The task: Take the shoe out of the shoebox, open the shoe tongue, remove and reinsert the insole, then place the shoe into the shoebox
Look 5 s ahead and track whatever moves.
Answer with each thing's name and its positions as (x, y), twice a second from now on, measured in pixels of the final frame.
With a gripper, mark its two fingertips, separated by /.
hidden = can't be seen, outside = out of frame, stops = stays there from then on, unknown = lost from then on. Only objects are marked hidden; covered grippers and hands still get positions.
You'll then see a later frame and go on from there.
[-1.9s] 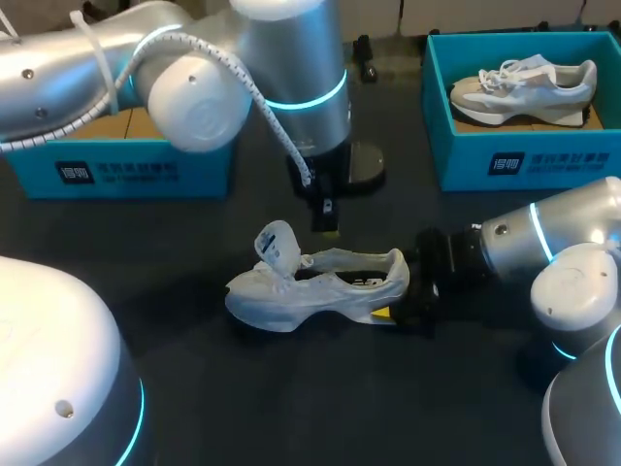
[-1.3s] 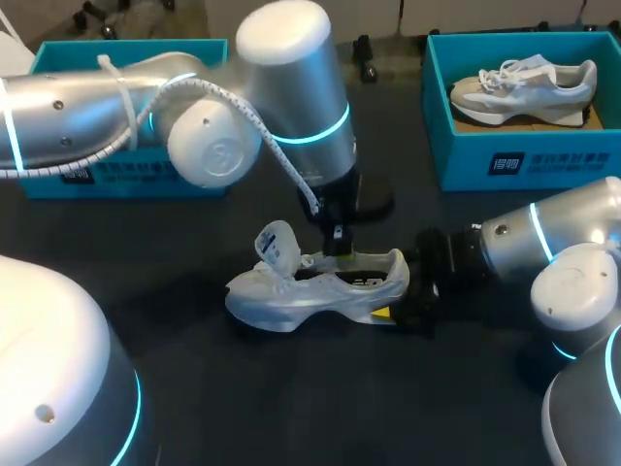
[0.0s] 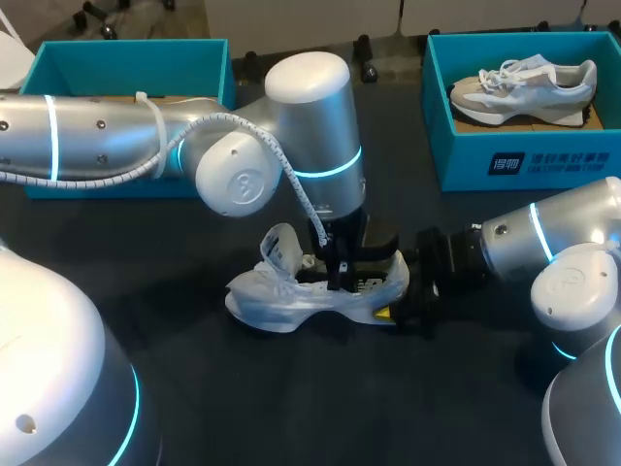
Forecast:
blue and black insole: (321, 286) (321, 286) (321, 286) (321, 286) (321, 285) (320, 281) (321, 273) (326, 267) (338, 267) (342, 270) (343, 270)
robot's left gripper: (350, 298)/(349, 300) (348, 291)/(345, 306) (344, 298)/(344, 300) (341, 297)/(340, 298) (337, 286)/(337, 287) (332, 274)/(331, 275) (335, 261)/(335, 262) (347, 250)/(347, 251) (361, 252)/(360, 259) (363, 250)/(362, 268) (362, 250)/(363, 272)

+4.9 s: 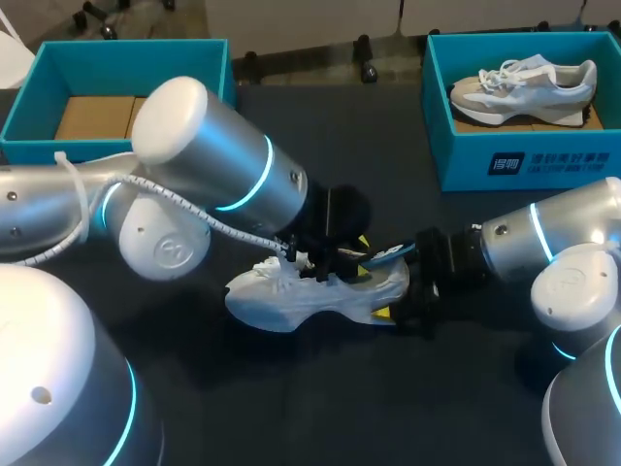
blue and black insole: (343, 271) (345, 268) (348, 266) (355, 255) (369, 231) (383, 208) (417, 154) (448, 108) (460, 90) (458, 86) (432, 86)
robot's left gripper: (362, 249)/(362, 272) (365, 255)/(367, 277) (367, 260)/(368, 266) (375, 250)/(375, 253) (389, 215)/(389, 217) (417, 183)/(417, 185) (443, 133)/(443, 135) (475, 80)/(475, 83) (486, 67)/(485, 69) (482, 57)/(482, 60) (450, 45)/(450, 46)

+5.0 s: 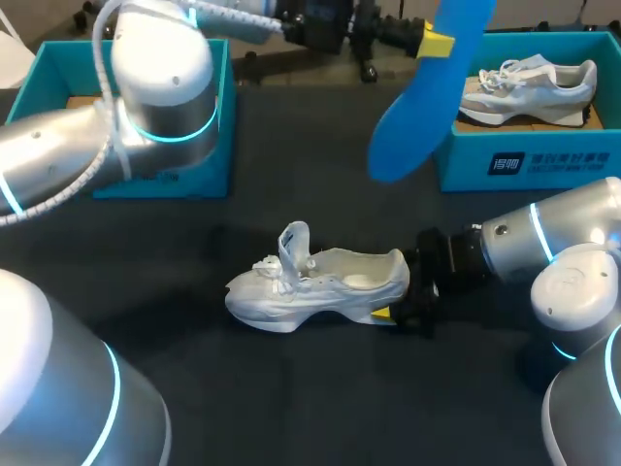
blue and black insole: (432, 86) (413, 103) (386, 117) (384, 131) (379, 138) (373, 138) (371, 138) stops
robot's left gripper: (450, 45)/(450, 46) (428, 46)/(427, 46) (390, 52)/(390, 52) (387, 72)/(387, 71) (386, 63)/(385, 62) (379, 68)/(378, 66) (373, 69)/(372, 67) stops
robot's right gripper: (374, 315)/(373, 278) (374, 315)/(373, 278) (374, 315)/(373, 278) (374, 315)/(373, 278) (374, 315)/(373, 278) (374, 315)/(373, 278) (374, 315)/(373, 278) (374, 315)/(373, 278) (374, 317)/(373, 276) (379, 313)/(377, 270) (385, 304)/(384, 259)

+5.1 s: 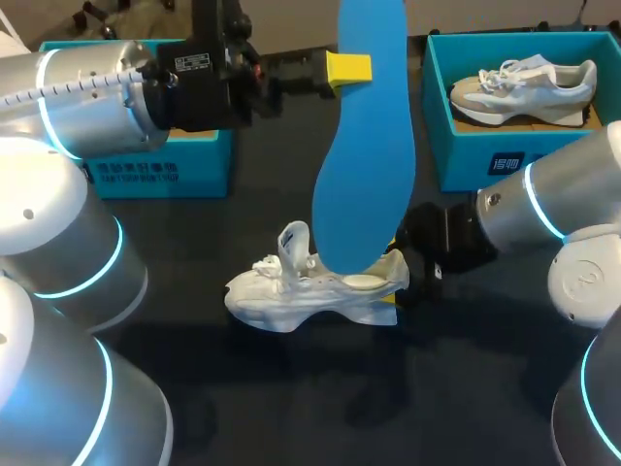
robot's right gripper: (385, 302)/(385, 256) (384, 298)/(384, 250) (383, 291)/(381, 242) (384, 286)/(381, 237) (380, 284)/(376, 236) (375, 284)/(373, 238) (374, 284)/(372, 238) (364, 272)/(358, 227) (348, 280)/(342, 238) (343, 280)/(339, 253) (342, 276)/(341, 272)

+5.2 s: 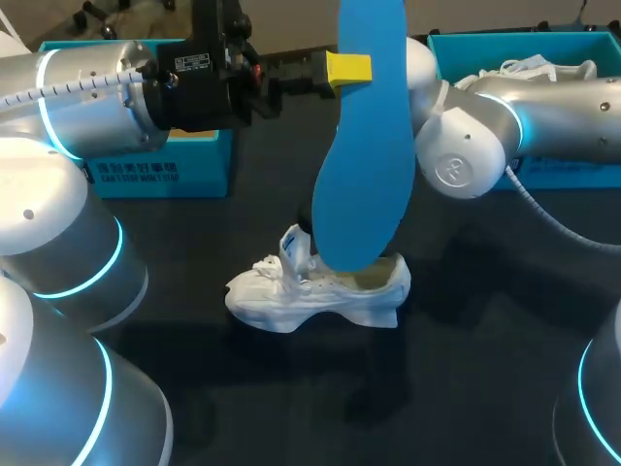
white sneaker: (316, 288) (323, 278) (327, 270) (332, 271) (337, 274) (340, 273) (340, 271) (340, 274) stops
robot's right gripper: (342, 275)/(342, 273) (347, 270)/(347, 269) (357, 270)/(358, 269) (364, 273)/(365, 273) (360, 285)/(361, 285) (358, 287)/(360, 287) (357, 283)/(359, 283) (355, 288)/(358, 288) (334, 279)/(372, 283) (326, 268)/(374, 276) (331, 228)/(373, 247)

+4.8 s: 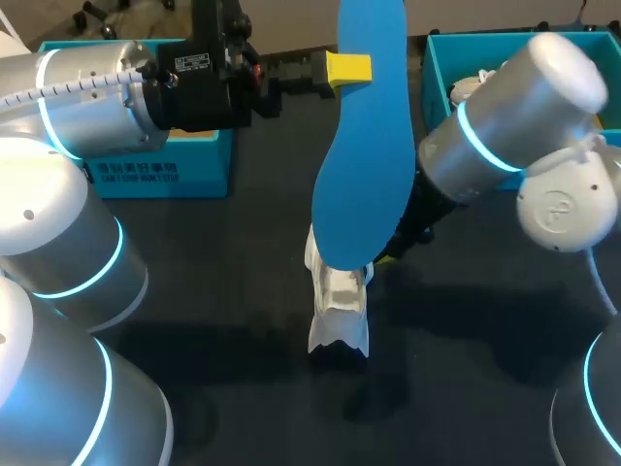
blue and black insole: (366, 138) (366, 138) (366, 138) (366, 138) (366, 138) (366, 138) (360, 136) (353, 135) (341, 133) (304, 126) (306, 112)
robot's left gripper: (372, 69)/(371, 68) (372, 69)/(371, 68) (372, 69)/(371, 68) (372, 69)/(371, 68) (372, 69)/(371, 68) (372, 69)/(371, 68) (372, 69)/(371, 68) (372, 69)/(371, 68) (349, 97)/(349, 98) (311, 108)/(310, 111) (312, 99)/(312, 102)
robot's right gripper: (326, 244)/(370, 259) (343, 207)/(379, 229) (354, 205)/(386, 229) (369, 183)/(394, 215) (404, 150)/(414, 190) (405, 149)/(414, 190) (399, 119)/(403, 165) (398, 111)/(401, 158) stops

